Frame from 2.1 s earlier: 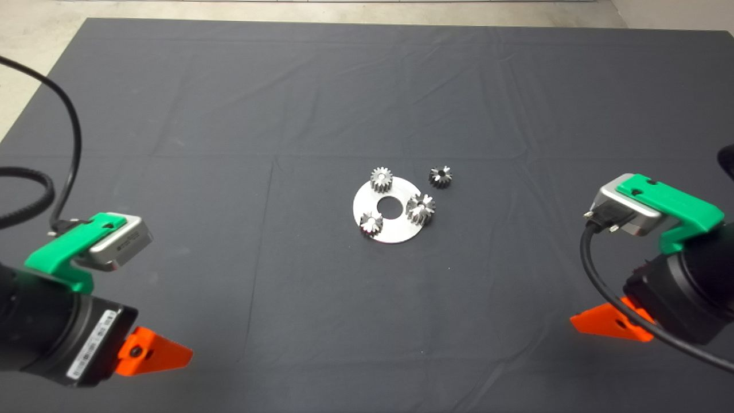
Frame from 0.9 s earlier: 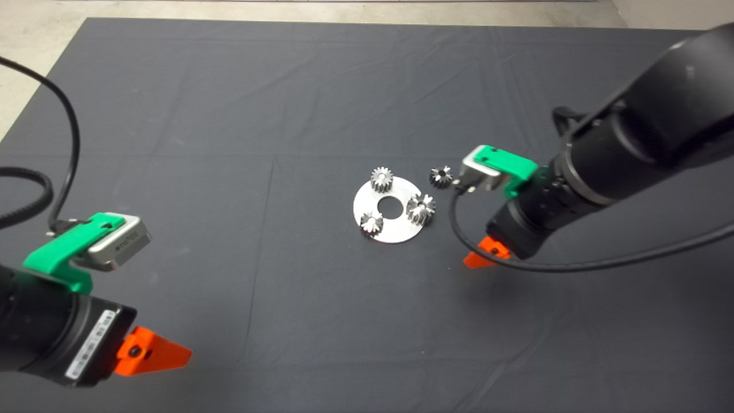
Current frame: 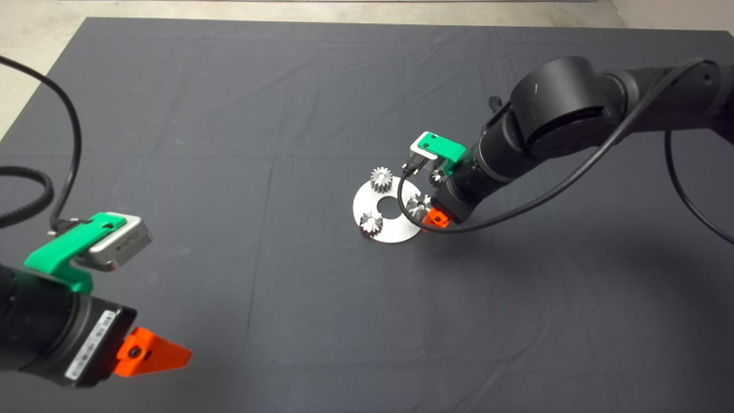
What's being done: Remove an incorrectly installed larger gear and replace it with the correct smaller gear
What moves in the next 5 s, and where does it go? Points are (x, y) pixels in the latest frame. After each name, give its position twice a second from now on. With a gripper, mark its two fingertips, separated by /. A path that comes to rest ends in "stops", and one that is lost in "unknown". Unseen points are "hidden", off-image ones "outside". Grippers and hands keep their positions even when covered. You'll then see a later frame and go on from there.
robot's right gripper: (426, 224)/(457, 187) (421, 224)/(452, 190) (406, 219)/(438, 187) (401, 225)/(432, 192) (405, 224)/(434, 191) (409, 226)/(439, 194) (410, 228)/(440, 197) (410, 223)/(437, 196) (408, 220)/(431, 194) stops

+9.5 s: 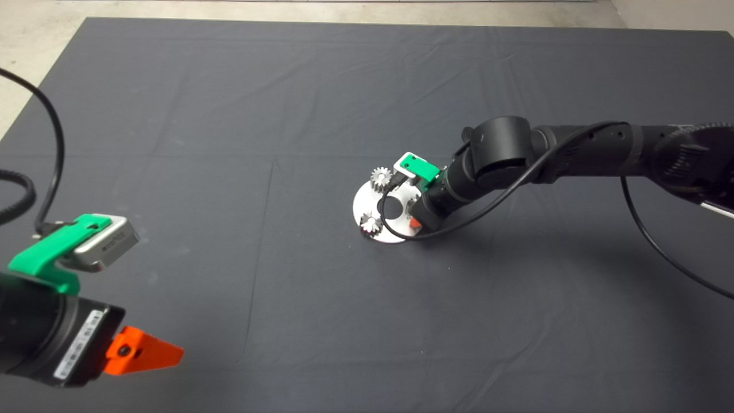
large metal bevel gear: (420, 209) (417, 213) (415, 218) (432, 199) (452, 212) (474, 241) (479, 248) stops
robot's right gripper: (414, 220)/(428, 204) (413, 222)/(427, 207) (410, 229)/(423, 213) (430, 201)/(445, 185) (462, 212)/(478, 197) (473, 257)/(488, 242) (473, 258)/(488, 243) (474, 257)/(489, 241) (473, 255)/(490, 237) (475, 244)/(498, 224) (465, 204)/(497, 187)

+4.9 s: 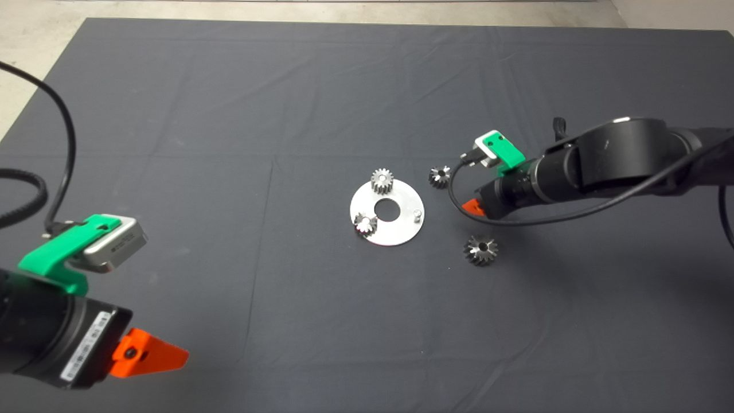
robot's right gripper: (469, 208)/(499, 190) (453, 184)/(491, 171) (441, 170)/(479, 159) (439, 177)/(476, 166) (434, 174)/(471, 163) (431, 175)/(466, 164) (426, 180)/(460, 169) (425, 177)/(455, 168) (429, 178)/(455, 170) stops

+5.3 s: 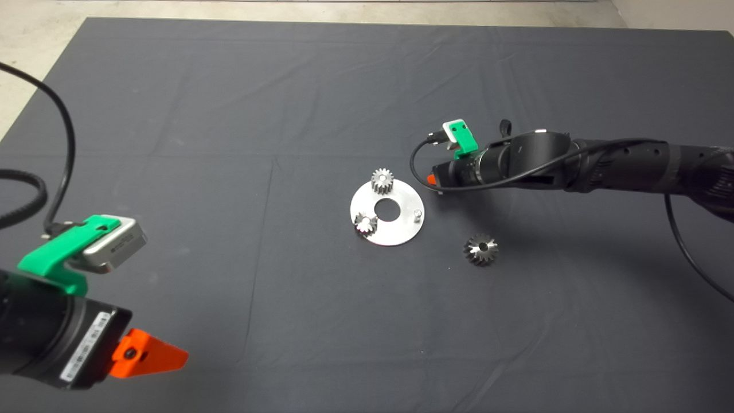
small metal bevel gear: (440, 177) (441, 176) (443, 174) (450, 178) (458, 188) (456, 210) (448, 211) (439, 207) (434, 207) (434, 210) (426, 210)
robot's left gripper: (114, 337)/(186, 356) (105, 339)/(179, 354) (103, 339)/(177, 353) (122, 324)/(194, 342) (131, 322)/(202, 345) (129, 323)/(201, 344) (105, 323)/(183, 339) stops
robot's right gripper: (433, 177)/(449, 172) (433, 176)/(449, 172) (437, 176)/(451, 172) (441, 165)/(455, 158) (454, 192)/(468, 184) (455, 221)/(469, 209) (438, 213)/(452, 199) (435, 215)/(449, 203) (429, 212)/(445, 201) (429, 214)/(445, 205) (420, 215)/(435, 205)

